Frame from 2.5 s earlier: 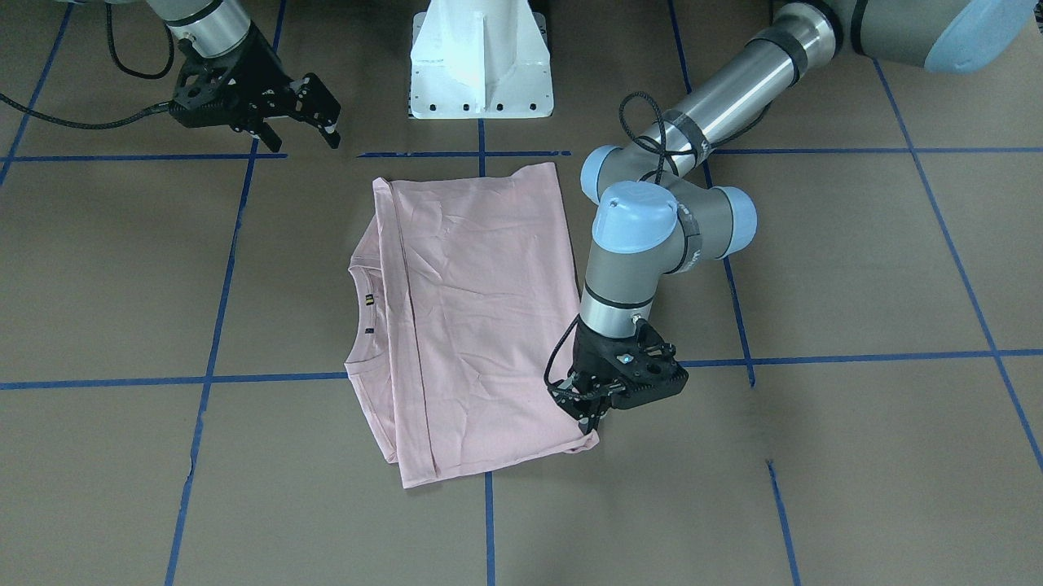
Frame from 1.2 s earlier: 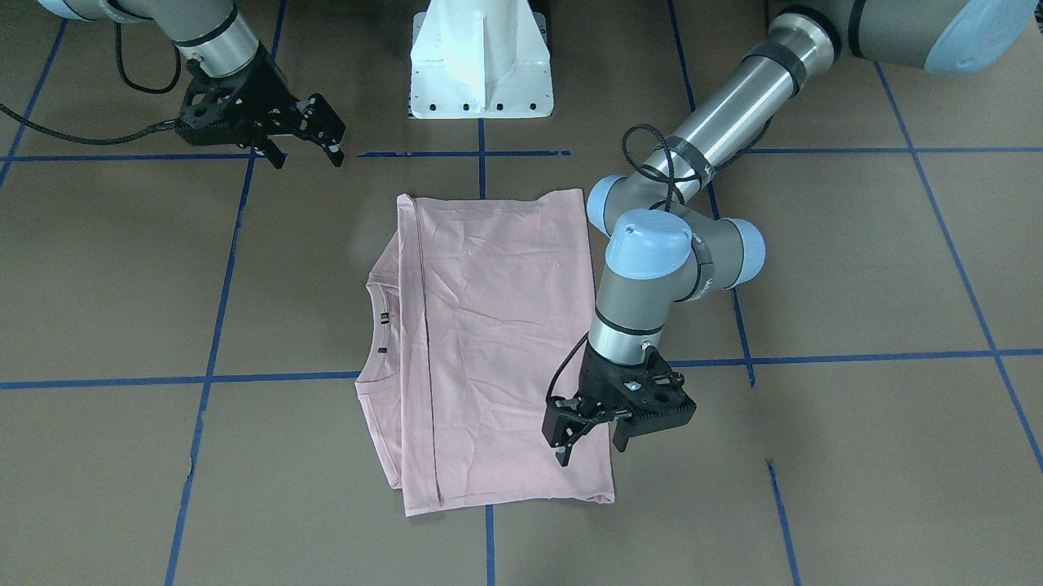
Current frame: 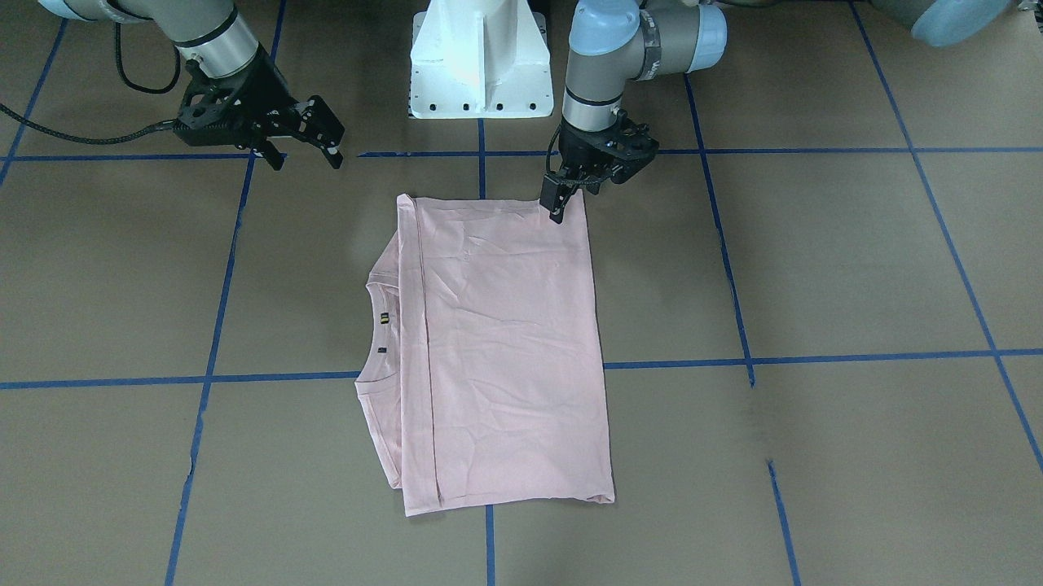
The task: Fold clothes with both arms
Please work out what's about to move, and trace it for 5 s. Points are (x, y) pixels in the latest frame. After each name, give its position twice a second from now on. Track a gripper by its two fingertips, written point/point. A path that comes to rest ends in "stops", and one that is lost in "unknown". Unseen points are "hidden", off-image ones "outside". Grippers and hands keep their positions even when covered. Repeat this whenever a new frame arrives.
robot's left gripper: (590, 197)/(556, 223) (589, 181)/(557, 208) (586, 183)/(557, 207) (574, 199)/(568, 204) stops
robot's right gripper: (338, 166)/(284, 168) (338, 167)/(284, 169) (338, 167)/(284, 169) (337, 168)/(283, 170) (336, 174)/(282, 174) (383, 204)/(334, 194) (420, 225)/(374, 210) (429, 233)/(383, 216) (429, 233)/(385, 217) (420, 232)/(398, 224) (414, 228)/(412, 227)

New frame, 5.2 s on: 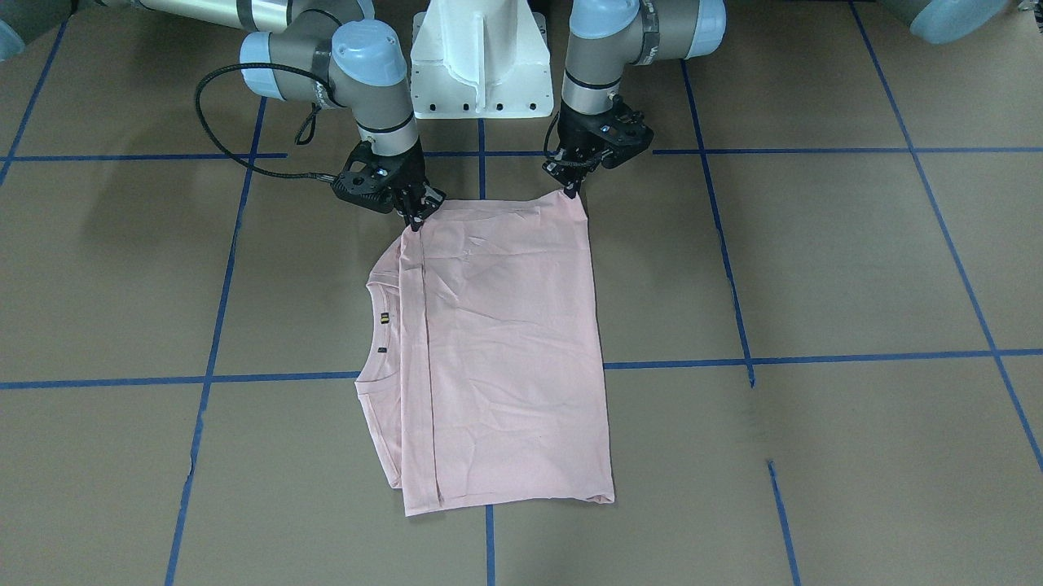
pink t-shirt: (491, 352) (489, 335) (487, 318) (484, 307) (482, 301) (479, 297) (481, 322) (480, 344) (473, 363) (466, 383) (461, 396)
robot's left gripper: (570, 198)/(570, 199) (570, 197)/(569, 197) (556, 168)/(555, 168) (554, 131)/(553, 131) (558, 122)/(557, 123) (566, 169)/(565, 169) (571, 205)/(570, 206) (588, 332)/(587, 333) (684, 419)/(647, 436) (699, 413)/(648, 433) (860, 408)/(799, 415)
robot's right gripper: (416, 228)/(414, 227) (413, 225)/(411, 225) (403, 208)/(401, 208) (406, 158)/(404, 158) (403, 170)/(400, 170) (396, 211)/(394, 211) (401, 244)/(399, 243) (415, 379)/(413, 378) (387, 471)/(357, 459) (330, 519)/(265, 496) (80, 528)/outside

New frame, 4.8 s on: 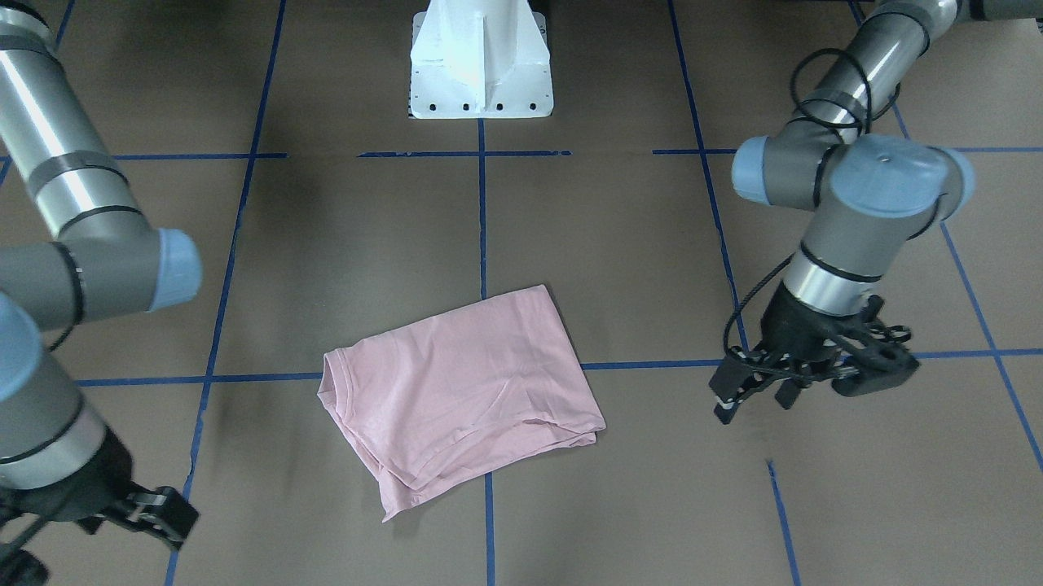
robot's left gripper: (776, 410)/(719, 422) outside/(971, 388) outside outside outside outside outside stops
robot's right gripper: (184, 542)/(106, 527) outside outside outside outside outside outside outside outside outside outside

